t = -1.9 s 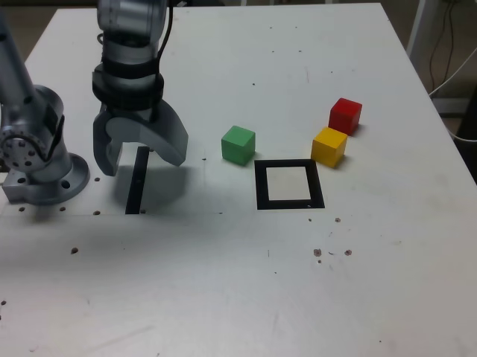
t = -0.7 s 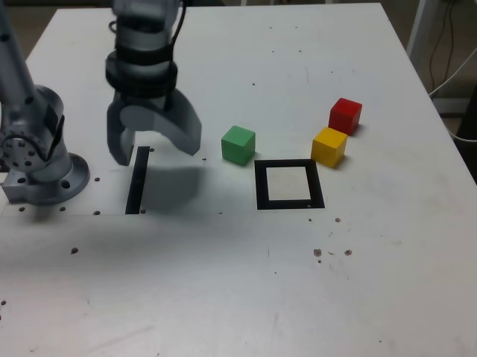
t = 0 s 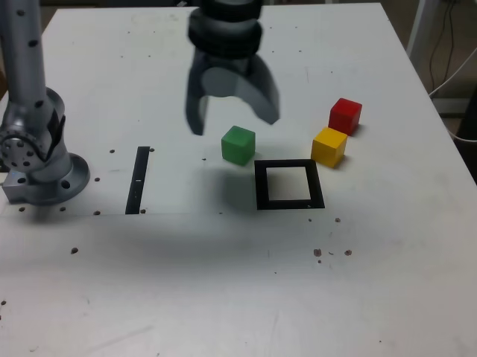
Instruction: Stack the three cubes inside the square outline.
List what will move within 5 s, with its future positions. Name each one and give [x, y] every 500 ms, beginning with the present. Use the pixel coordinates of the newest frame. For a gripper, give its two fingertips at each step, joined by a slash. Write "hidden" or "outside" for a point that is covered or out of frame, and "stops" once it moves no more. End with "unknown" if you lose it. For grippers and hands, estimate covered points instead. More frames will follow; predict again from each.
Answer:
gripper: [270, 138]/[204, 125] [321, 126]/[255, 112] [354, 117]/[289, 102] [370, 106]/[311, 92] [376, 103]/[319, 88] [374, 112]/[322, 88] [378, 113]/[326, 87] [376, 131]/[326, 105] [359, 138]/[326, 119] [350, 134]/[330, 123] [350, 134]/[330, 123]

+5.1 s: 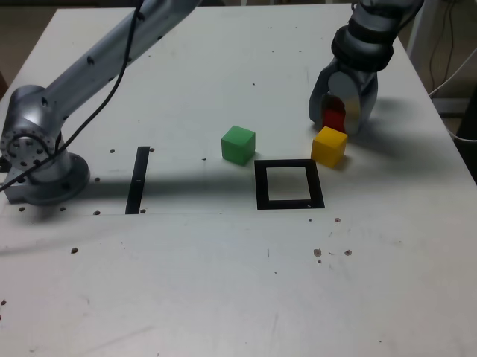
red cube: [337, 115] [330, 85] [307, 81] [297, 105] [291, 131] [284, 158] [285, 168] [287, 172] [290, 177] stops
gripper: [350, 133]/[330, 122] [347, 102]/[325, 92] [321, 98]/[296, 90] [307, 127]/[281, 120] [304, 153]/[277, 146] [295, 178]/[269, 171] [297, 186]/[271, 180] [300, 194]/[275, 188] [334, 201]/[274, 187] [327, 193]/[266, 179] [330, 152]/[264, 141]

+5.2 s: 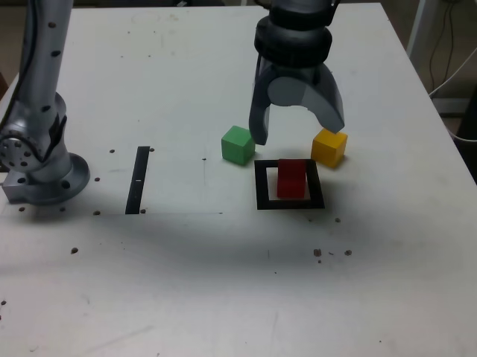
yellow cube: [329, 147] [329, 147] [329, 147] [329, 147] [329, 147] [329, 147] [329, 147] [329, 147] [329, 147] [326, 139] [316, 124]
gripper: [332, 146]/[266, 135] [352, 144]/[286, 131] [371, 132]/[308, 118] [374, 132]/[313, 117] [373, 141]/[315, 116] [373, 146]/[316, 118] [372, 161]/[318, 133] [360, 169]/[317, 145] [338, 160]/[317, 148] [338, 160]/[317, 149] [337, 138]/[314, 128]

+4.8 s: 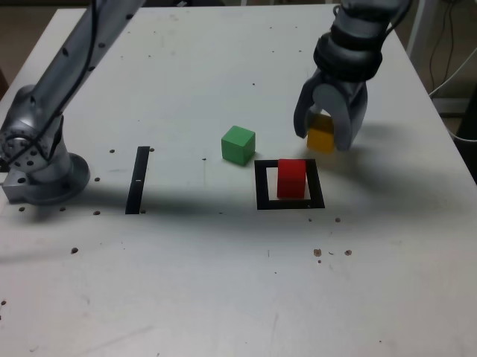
yellow cube: [323, 134] [305, 110] [295, 130] [292, 144] [292, 154] [296, 157] stops
gripper: [338, 148]/[316, 137] [322, 124]/[297, 115] [310, 142]/[283, 135] [306, 155]/[279, 150] [305, 166]/[278, 160] [340, 177]/[277, 162] [334, 151]/[268, 137] [307, 115]/[242, 103] [282, 115]/[220, 104] [281, 120]/[221, 102] [274, 128]/[220, 100]

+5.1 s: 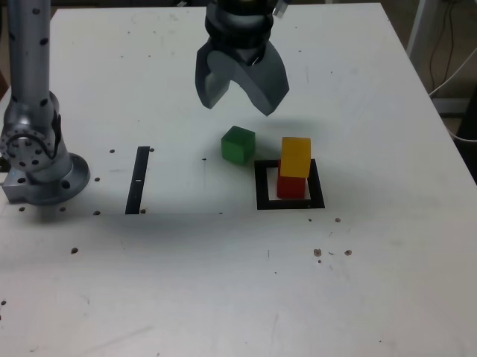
green cube: [238, 145] [238, 145] [238, 145] [238, 145] [235, 144] [229, 139] [240, 129] [260, 119] [281, 108] [289, 116] [294, 128]
gripper: [274, 129]/[220, 101] [270, 144]/[218, 115] [269, 163]/[219, 134] [254, 162]/[221, 144] [242, 156]/[223, 146] [241, 156]/[222, 146] [253, 119]/[232, 109] [271, 105]/[246, 97] [297, 117]/[271, 111] [305, 134]/[279, 128] [307, 144]/[281, 138]

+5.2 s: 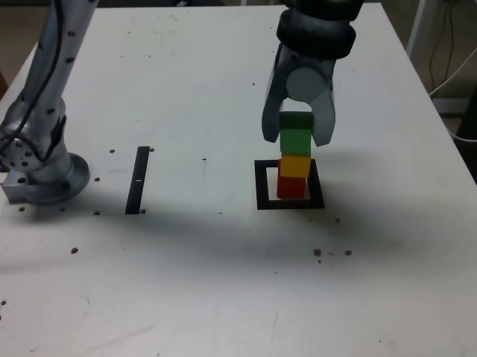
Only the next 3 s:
gripper: [312, 146]/[282, 139] [332, 155]/[273, 139] [340, 136]/[270, 119] [297, 118]/[226, 101] [231, 128]/[162, 115] [181, 168]/[117, 152] [173, 183]/[109, 169]

